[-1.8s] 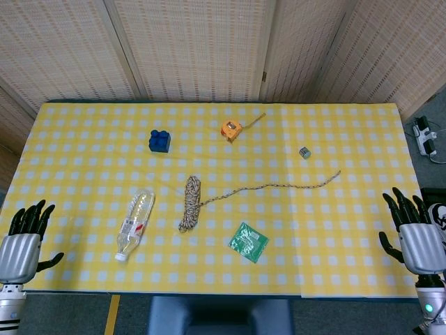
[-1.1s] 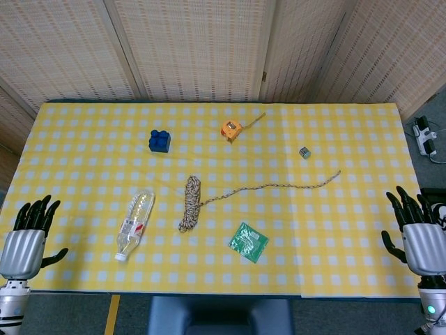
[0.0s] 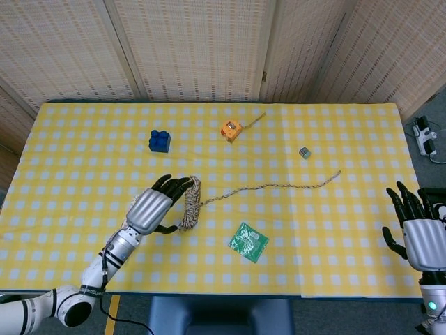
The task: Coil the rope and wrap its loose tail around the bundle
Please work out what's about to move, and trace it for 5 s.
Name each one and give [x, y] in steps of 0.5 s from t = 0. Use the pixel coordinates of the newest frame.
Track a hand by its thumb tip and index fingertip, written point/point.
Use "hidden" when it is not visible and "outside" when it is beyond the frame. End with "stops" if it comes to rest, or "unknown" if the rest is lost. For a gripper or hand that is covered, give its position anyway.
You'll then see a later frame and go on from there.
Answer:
speckled rope bundle: [208, 200] [208, 200] [208, 200] [205, 195] [203, 191] [206, 193] [208, 194] [211, 195] [214, 198] stops
left robot hand: [177, 228]/[194, 183] [200, 228]/[213, 186] [200, 222]/[208, 180] [187, 214]/[192, 183] [178, 208]/[181, 187] [183, 208]/[185, 189] [187, 206]/[188, 192] [190, 205]/[191, 191] [193, 208]/[194, 195] stops
right robot hand: [384, 227]/[387, 188] [384, 228]/[387, 188] [385, 228]/[388, 189] [386, 229]/[390, 190] [388, 231]/[392, 192] [390, 231]/[394, 192] [390, 230]/[393, 191] [369, 222]/[366, 193] [324, 204]/[318, 188] [299, 195]/[294, 184] [293, 192]/[288, 183]

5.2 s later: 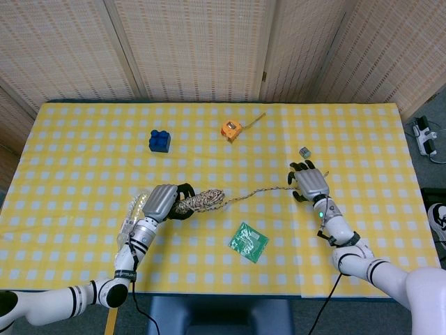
speckled rope bundle: [214, 199] [212, 198] [212, 198] [213, 196] [217, 204] [224, 209] [221, 199] [209, 190] [197, 175] [188, 163] [201, 175]
left robot hand: [193, 210]/[194, 196] [192, 209]/[192, 195] [192, 209]/[192, 195] [193, 207]/[194, 193] [208, 215]/[210, 200] [217, 220]/[220, 206] [215, 210]/[217, 196] [208, 200]/[208, 184] [195, 182]/[190, 169] [183, 170]/[176, 155] [197, 188]/[194, 167]
right robot hand: [293, 192]/[289, 184] [294, 190]/[292, 186] [294, 189]/[293, 186] [293, 189]/[291, 186] [266, 183]/[265, 180] [236, 173]/[235, 169] [230, 175]/[229, 170] [221, 196]/[221, 191] [240, 209]/[239, 204] [252, 208]/[251, 204] [243, 194]/[242, 190]

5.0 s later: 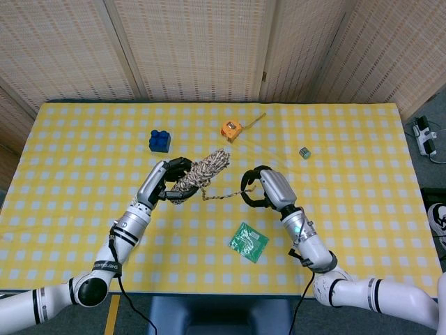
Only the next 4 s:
speckled rope bundle: [201, 175] [218, 200] [217, 207] [206, 194] [200, 181] [196, 176] [195, 176] [187, 175] [181, 175]
left robot hand: [197, 188]/[194, 167] [210, 212]/[212, 192] [209, 218]/[213, 200] [199, 205]/[201, 190] [196, 192]/[194, 177] [192, 186]/[190, 170] [192, 186]/[190, 168] [183, 186]/[182, 168] [179, 186]/[177, 168]
right robot hand: [243, 194]/[242, 190] [235, 177]/[234, 173] [230, 179]/[229, 175] [227, 185]/[226, 181] [224, 193]/[224, 188] [226, 196]/[226, 192] [231, 204]/[226, 171] [297, 204]/[295, 164] [350, 228]/[353, 189]

